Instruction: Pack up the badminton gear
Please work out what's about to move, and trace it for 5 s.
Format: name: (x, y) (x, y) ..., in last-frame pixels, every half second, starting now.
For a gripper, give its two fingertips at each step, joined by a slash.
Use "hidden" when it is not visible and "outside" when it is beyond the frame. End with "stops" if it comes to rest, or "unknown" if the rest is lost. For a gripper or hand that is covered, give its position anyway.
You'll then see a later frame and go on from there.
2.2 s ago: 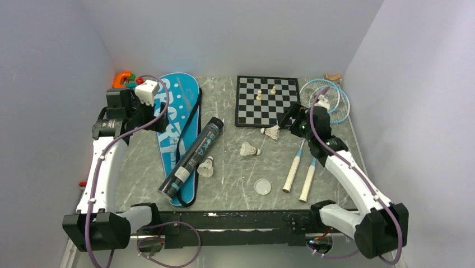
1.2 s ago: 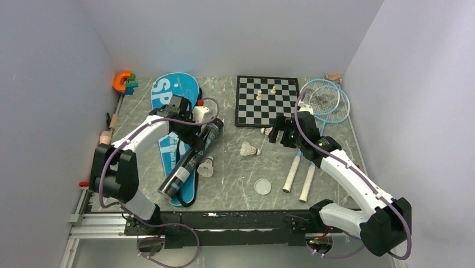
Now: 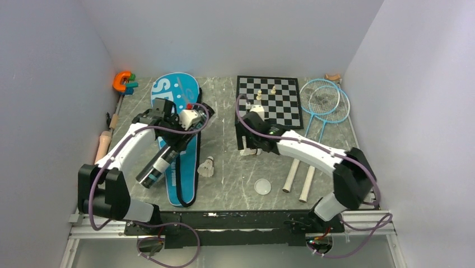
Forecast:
black shuttlecock tube: (175, 146) (170, 159) (171, 156) (179, 151) (186, 148) stops
white shuttlecock: (249, 150) (249, 150) hidden (260, 118) (249, 126) (239, 130) (235, 127) (228, 127) (225, 127) (225, 129) (221, 125)
robot's left gripper: (177, 138)/(186, 149) (170, 151)/(178, 163) (170, 150)/(179, 161) (179, 144)/(183, 159) (188, 139)/(189, 156) stops
robot's right gripper: (242, 143)/(261, 141) (243, 146)/(257, 142) (251, 144)/(253, 143) (262, 125)/(262, 125) (250, 128)/(250, 128) (244, 124)/(244, 124) (240, 122)/(240, 122) (231, 125)/(233, 125) (234, 129)/(246, 126) (229, 128)/(241, 126) (230, 128)/(245, 124)

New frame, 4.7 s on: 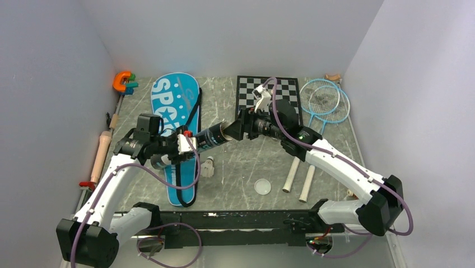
black shuttlecock tube: (190, 146) (183, 145) (172, 145) (168, 146) (168, 148) (169, 150) (172, 157) (175, 160) stops
white shuttlecock: (224, 131) (216, 120) (204, 114) (199, 112) (200, 114) (204, 120) (209, 142) (212, 152) (214, 155) hidden hidden
white shuttlecock: (206, 167) (206, 167) (206, 167) (206, 167) (206, 167) (229, 142) (235, 144) (230, 150) (222, 153) (217, 153) (216, 151)
robot's left gripper: (193, 139)/(194, 156) (181, 137)/(186, 152) (169, 138)/(176, 151) (168, 140)/(175, 152) (169, 142)/(175, 155) (170, 143)/(176, 157) (175, 149)/(175, 166) (176, 152)/(175, 169) (180, 152)/(178, 170) stops
robot's right gripper: (225, 130)/(236, 127) (240, 124)/(255, 119) (218, 170)/(235, 157) (209, 178)/(220, 165) (211, 166)/(212, 165) (228, 141)/(228, 141) (246, 142)/(246, 142) (239, 148)/(239, 148) (227, 149)/(227, 149) (221, 150)/(229, 144) (221, 150)/(231, 143)

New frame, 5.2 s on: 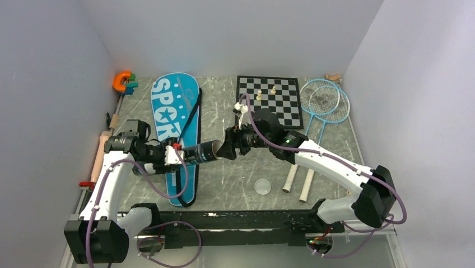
white shuttlecock: hidden hidden (271, 132) (271, 132) (271, 132) (265, 135) (248, 147) (238, 149) (230, 150) (224, 147) (223, 147)
robot's left gripper: (180, 151)/(179, 168) (181, 152)/(180, 169) (179, 155)/(180, 171) (180, 155)/(182, 171) (179, 159)/(181, 174) (178, 161)/(181, 177) (179, 161)/(181, 176) (181, 162)/(181, 178) (184, 160)/(183, 176) (185, 156)/(185, 172) (186, 156)/(186, 173)
robot's right gripper: (217, 154)/(228, 146) (222, 139)/(235, 133) (267, 124)/(282, 128) (273, 129)/(286, 135) (271, 129)/(275, 131) (263, 125)/(263, 125) (249, 148)/(249, 148) (238, 148)/(238, 148) (229, 153)/(229, 153) (221, 149)/(222, 148) (225, 143)/(233, 137)

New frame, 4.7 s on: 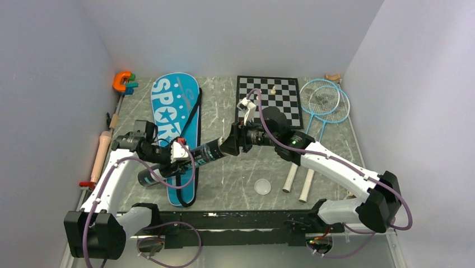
round translucent tube lid: (263, 187) (263, 187) (263, 187) (263, 187) (263, 187) (263, 187) (263, 187) (263, 187) (262, 187) (252, 168) (244, 155)
robot's right gripper: (218, 149)/(226, 143) (234, 140)/(242, 134) (232, 148)/(243, 142) (221, 155)/(233, 149) (210, 149)/(223, 142) (233, 139)/(247, 131) (253, 168)/(269, 166) (264, 184)/(276, 184) (267, 188)/(272, 188) (259, 169)/(259, 169) (252, 153)/(252, 153)

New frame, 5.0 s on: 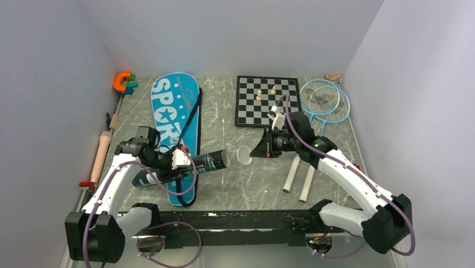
round translucent tube lid: (244, 155) (236, 156) (229, 158) stops
robot's right gripper: (251, 154)/(251, 154) (238, 157)/(238, 157) (234, 156)/(234, 156) (235, 157)/(235, 157) (235, 159)/(235, 159) (234, 160)/(234, 160) (234, 159)/(234, 159) (233, 160)/(233, 160) (240, 157)/(240, 157) (237, 159)/(237, 159) (235, 160)/(235, 160)

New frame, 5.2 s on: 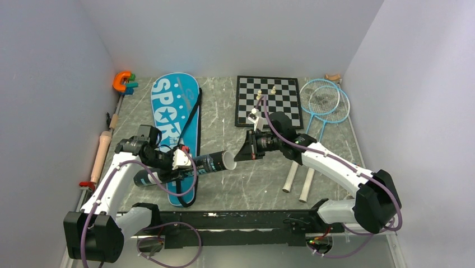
black shuttlecock tube: (181, 169) (181, 169) (181, 169) (180, 169) (184, 167) (184, 166) (182, 166) (182, 164) (184, 162) (173, 153) (144, 150)
round translucent tube lid: (229, 160) (228, 160) (226, 159) (226, 159) (227, 154) (228, 152) (227, 151) (224, 146) (225, 143) (207, 123) (157, 109)
robot's left gripper: (186, 163)/(185, 179) (186, 163)/(185, 179) (186, 162)/(184, 178) (185, 162)/(184, 178) (188, 160)/(187, 176) (188, 159)/(188, 175) (187, 160)/(187, 176) (186, 158)/(187, 173) (188, 157)/(189, 172) (175, 145)/(181, 158) (137, 149)/(150, 152)
robot's right gripper: (235, 159)/(235, 159) (232, 158)/(232, 158) (229, 158)/(230, 158) (226, 156)/(234, 154) (233, 150)/(234, 149) (231, 152)/(231, 152) (229, 154)/(229, 154) (226, 148)/(226, 148) (227, 141)/(227, 141) (231, 125)/(240, 123) (233, 131)/(247, 129)

